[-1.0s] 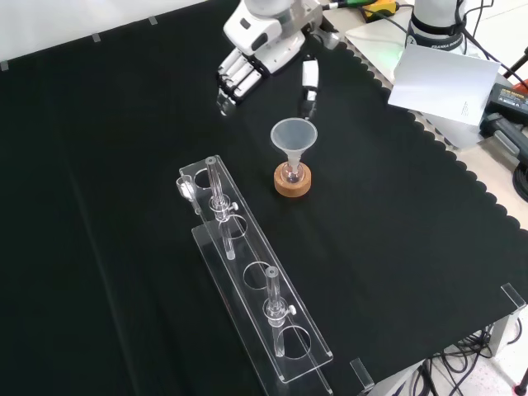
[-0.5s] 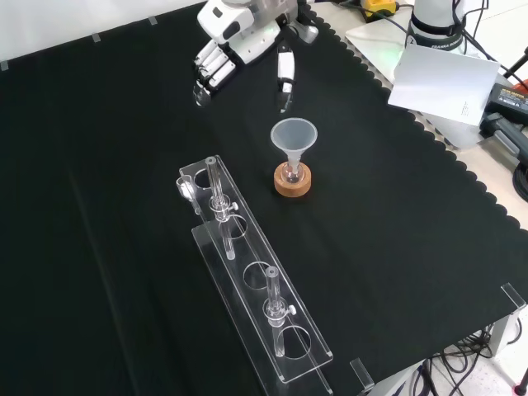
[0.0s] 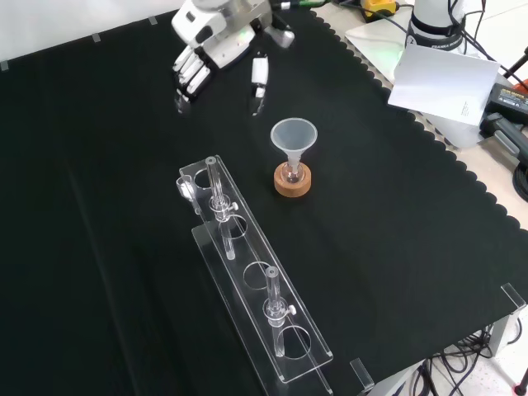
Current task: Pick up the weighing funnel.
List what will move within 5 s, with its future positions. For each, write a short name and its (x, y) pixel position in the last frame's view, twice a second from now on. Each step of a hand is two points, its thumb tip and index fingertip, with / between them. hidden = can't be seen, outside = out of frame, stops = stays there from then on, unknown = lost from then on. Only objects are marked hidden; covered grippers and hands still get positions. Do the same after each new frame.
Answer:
white five-fingered robot hand: (255, 114)/(182, 111) (240, 133)/(171, 136) (224, 153)/(160, 160) (222, 162)/(160, 171) (223, 169)/(162, 179) (224, 177)/(165, 186) (220, 181)/(164, 192) (219, 184)/(165, 194) (218, 184)/(166, 193) (217, 185)/(169, 194) (216, 186)/(171, 195)

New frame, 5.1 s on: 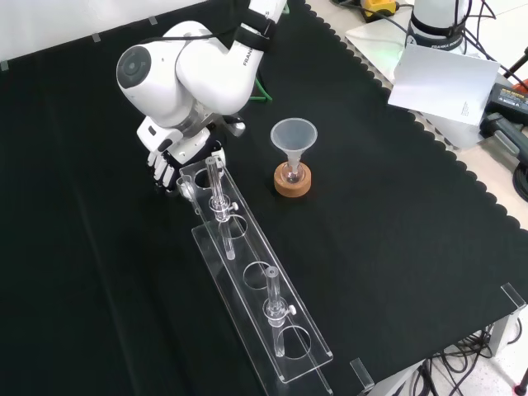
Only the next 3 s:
small glass weighing funnel: (188, 192) (189, 193) (190, 193) (191, 192) (193, 179) (196, 154) (202, 138)
white five-fingered robot hand: (216, 186)/(172, 196) (212, 187)/(176, 196) (209, 188)/(180, 197) (206, 187)/(183, 196) (207, 175)/(183, 181) (214, 154)/(186, 155) (221, 140)/(191, 139)

